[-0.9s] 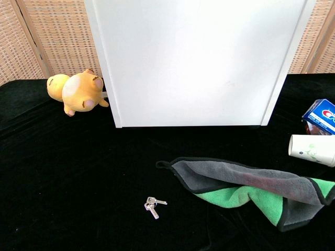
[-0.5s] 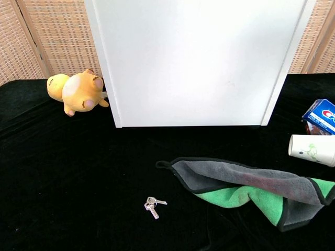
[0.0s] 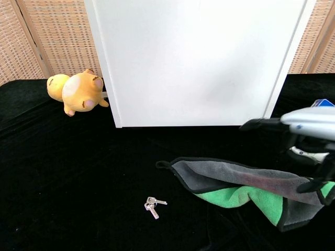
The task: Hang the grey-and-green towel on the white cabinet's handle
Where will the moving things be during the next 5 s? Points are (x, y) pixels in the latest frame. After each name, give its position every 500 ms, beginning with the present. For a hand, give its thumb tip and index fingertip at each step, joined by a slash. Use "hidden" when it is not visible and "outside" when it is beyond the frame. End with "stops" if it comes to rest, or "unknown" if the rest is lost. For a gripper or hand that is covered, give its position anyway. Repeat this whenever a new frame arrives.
grey-and-green towel: (256, 189) (256, 189) (257, 192) (256, 193) (266, 172) (278, 140) (284, 93) (287, 56) (290, 62) (290, 70) (267, 89)
five-fingered robot hand: (298, 190)/(240, 129) (247, 204)/(202, 152) (248, 209)/(206, 159) (236, 196)/(217, 167) (242, 165)/(227, 135) (259, 124)/(245, 90) (273, 65)/(259, 34) (276, 19)/(262, 0) (278, 28)/(265, 0) (283, 45)/(269, 4) (292, 72)/(276, 16)

